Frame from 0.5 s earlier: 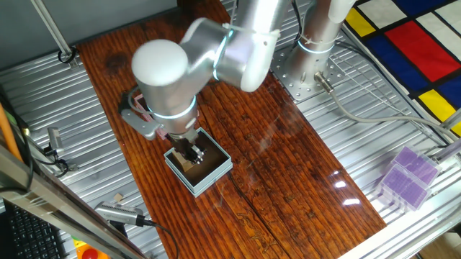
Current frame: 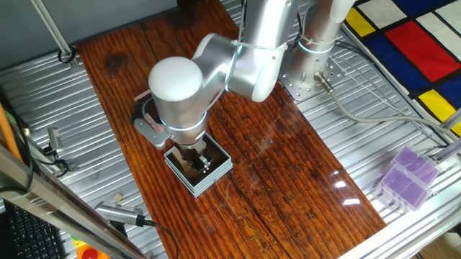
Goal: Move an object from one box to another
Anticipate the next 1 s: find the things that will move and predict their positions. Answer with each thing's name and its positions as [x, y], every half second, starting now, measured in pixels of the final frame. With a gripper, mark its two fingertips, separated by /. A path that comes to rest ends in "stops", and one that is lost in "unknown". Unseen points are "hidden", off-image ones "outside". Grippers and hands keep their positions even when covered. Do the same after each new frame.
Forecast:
gripper: [199, 168]/[193, 163] [200, 168]/[192, 162] [200, 158]/[194, 153]

